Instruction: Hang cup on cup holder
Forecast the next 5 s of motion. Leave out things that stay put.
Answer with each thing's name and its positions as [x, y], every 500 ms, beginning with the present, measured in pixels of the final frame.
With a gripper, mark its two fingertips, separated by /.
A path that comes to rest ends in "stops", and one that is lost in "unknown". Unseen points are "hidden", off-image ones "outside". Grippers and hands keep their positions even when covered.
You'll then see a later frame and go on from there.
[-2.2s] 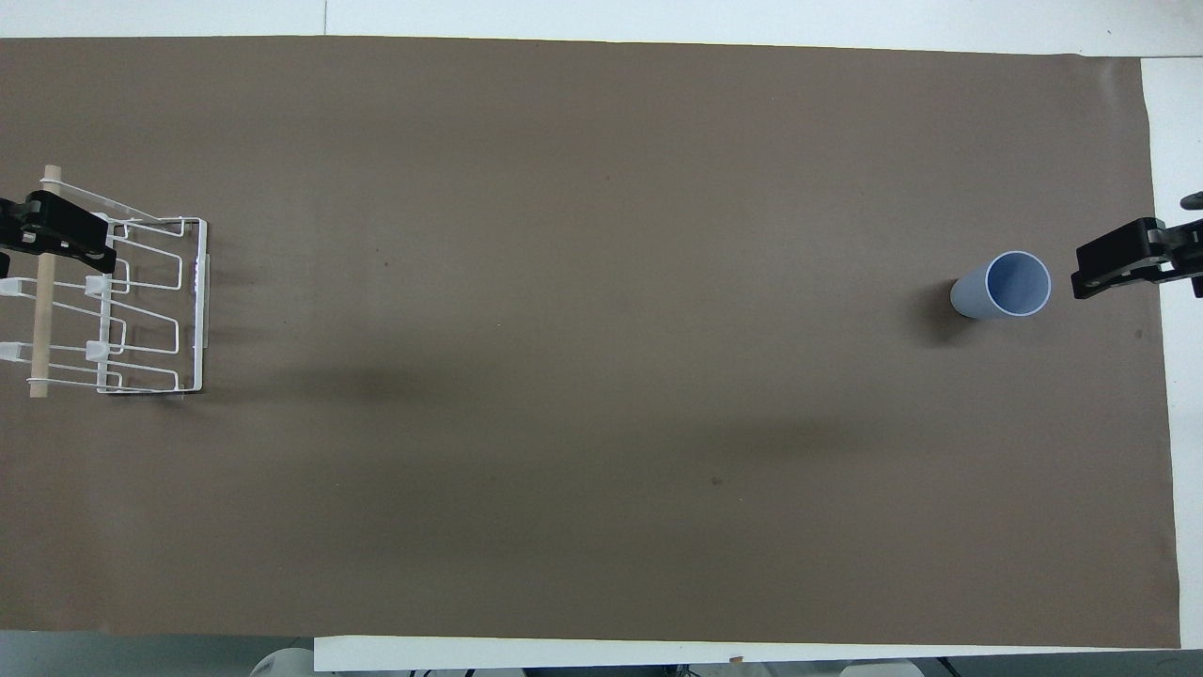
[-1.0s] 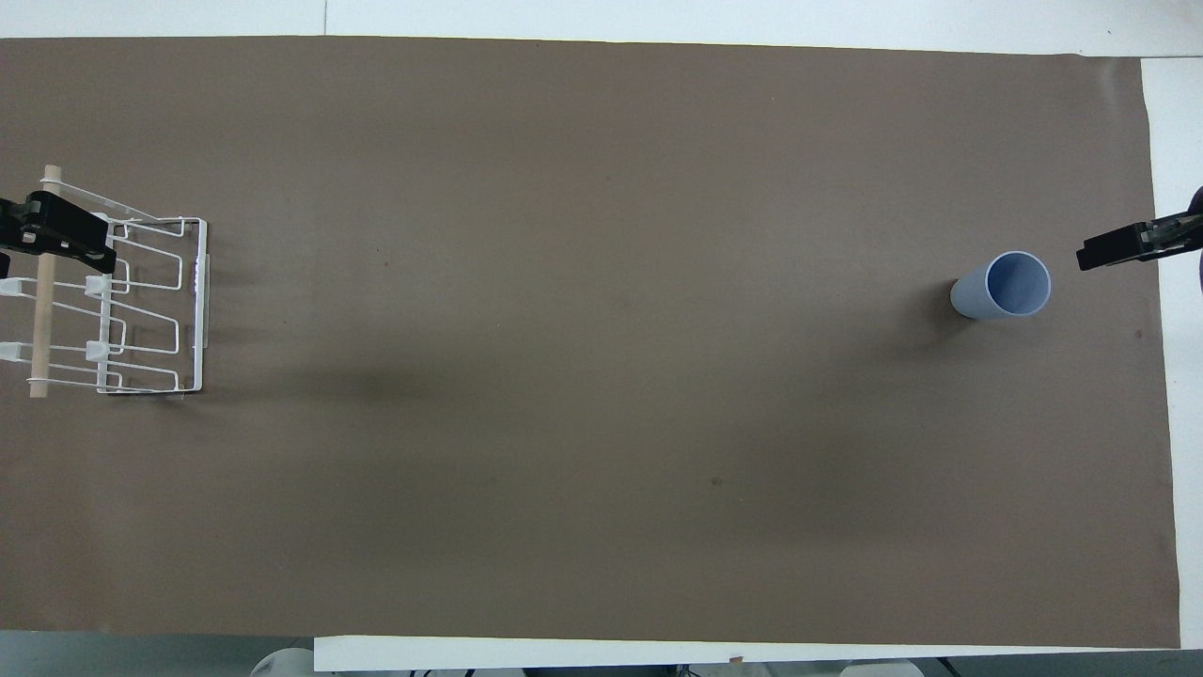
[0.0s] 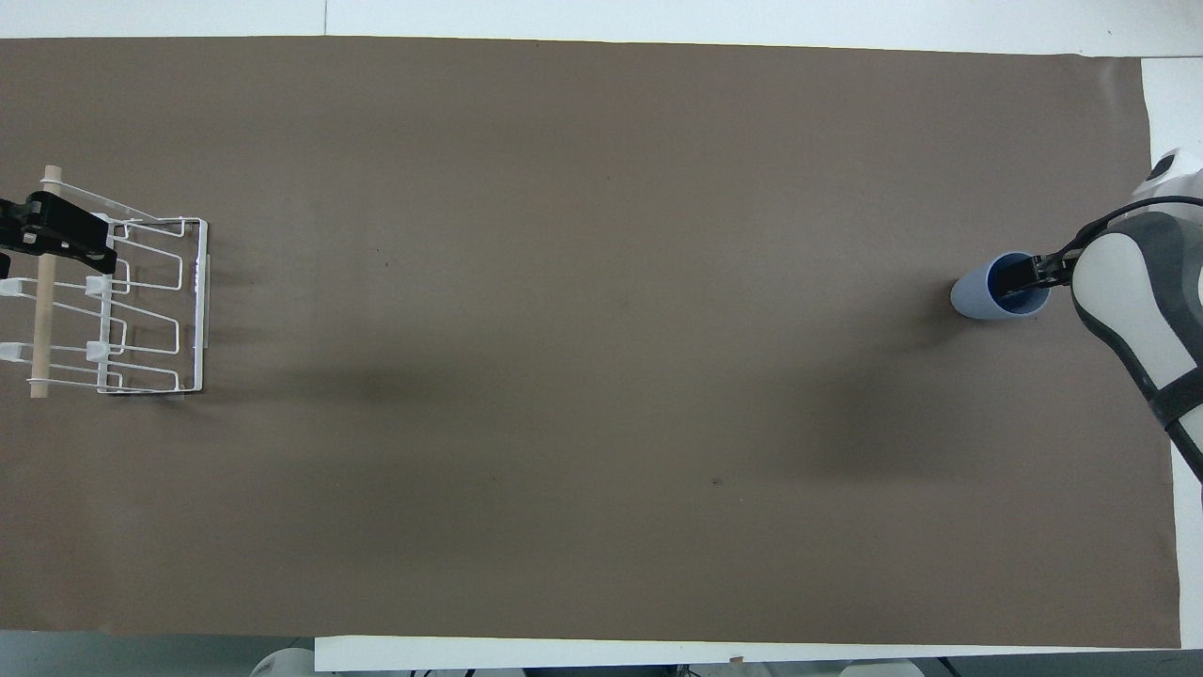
blue cup: [1002, 288] [1002, 288] [1002, 288] [983, 280] [862, 275] [658, 288] [549, 287] [540, 287] [530, 290] stops
robot's left gripper: [103, 261]/[3, 267] [103, 261]/[3, 267] [103, 261]/[3, 267] [103, 261]/[3, 267] [103, 261]/[3, 267] [120, 261]/[21, 265] [210, 249]/[126, 282] [347, 237]/[293, 332] [425, 206]/[425, 314] [496, 234]/[515, 335] [504, 243]/[534, 335]
robot's right gripper: [1058, 276]/[996, 286] [1047, 277]/[1000, 287] [1023, 283]/[1020, 284] [1025, 275]/[1022, 276] [909, 279]/[907, 279] [682, 299]/[679, 298] [575, 312]/[572, 310] [569, 311]/[567, 308] [558, 316]/[556, 313] stops

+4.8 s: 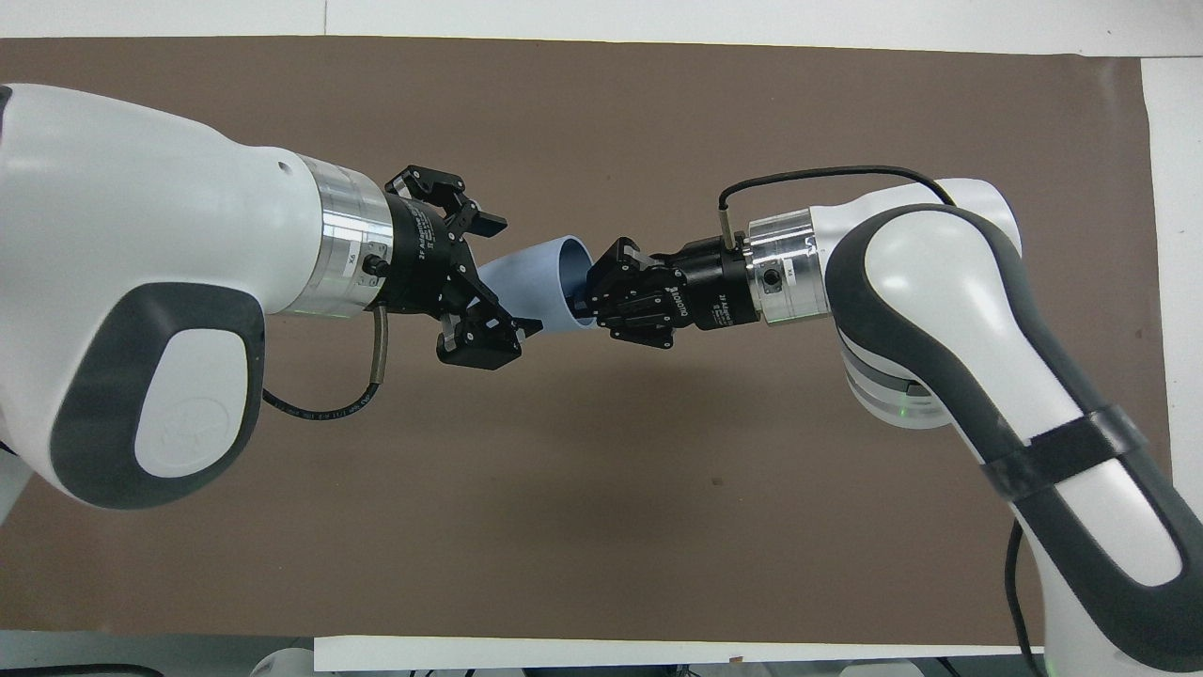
blue cup: [530, 290] [532, 290] [532, 290] [534, 290] [537, 291] [513, 286] [467, 276] [308, 265] [90, 218] hidden hidden
robot's left gripper: [496, 228]/[529, 321] [513, 250]/[542, 341] [515, 254]/[543, 339] [518, 256]/[540, 333] [521, 258]/[542, 335] [519, 257]/[540, 333] [449, 241]/[465, 317] [291, 225]/[285, 300] [108, 212]/[78, 286] [9, 174]/outside [17, 138]/outside
robot's right gripper: [558, 316]/[556, 313] [559, 317]/[558, 314] [559, 316]/[558, 314] [560, 316]/[558, 314] [570, 323]/[554, 301] [647, 316]/[607, 267] [850, 305]/[786, 283] [1035, 289]/[945, 282] [1174, 296]/[1063, 292] [1193, 292]/[1084, 296] [1189, 295]/[1080, 301]

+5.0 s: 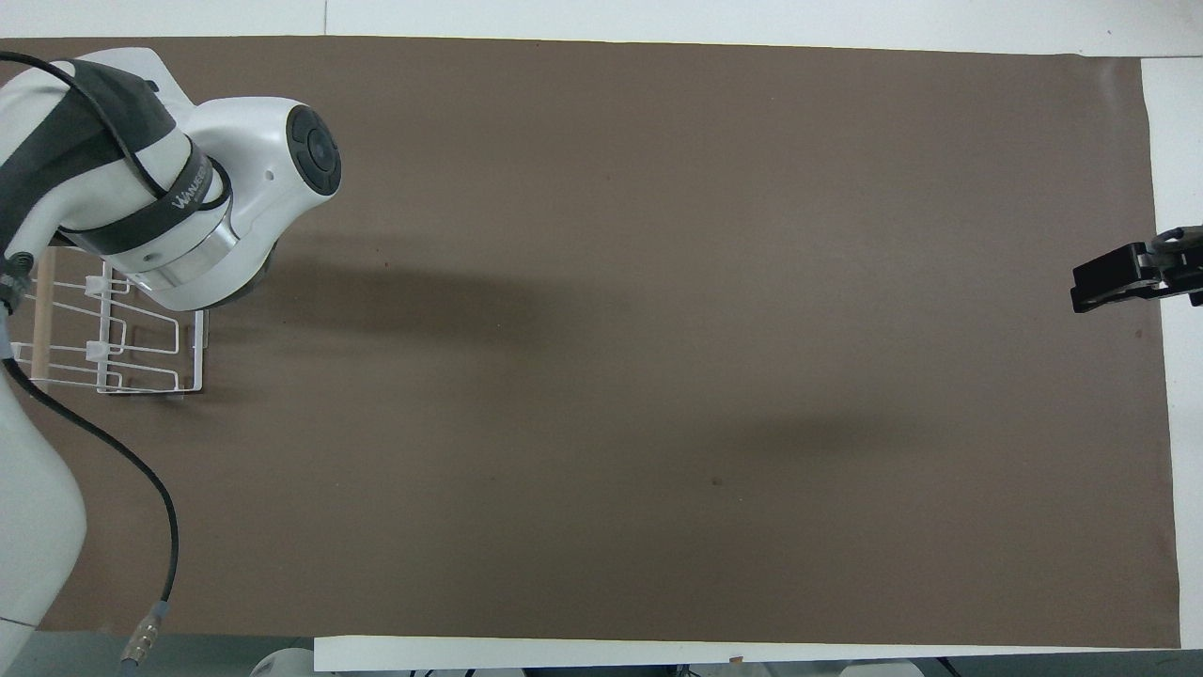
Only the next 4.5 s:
blue cup: hidden [19, 166] [42, 188] [56, 196] hidden hidden hidden [147, 241] stops
robot's left gripper: [13, 136]/outside [42, 150]/[26, 218] [59, 170]/[45, 235] [72, 171]/[60, 235] [91, 177]/[77, 251] [63, 169]/[57, 247] [52, 176]/[37, 263] [177, 227]/[106, 290] [189, 238]/[98, 286] [133, 282]/[27, 309]

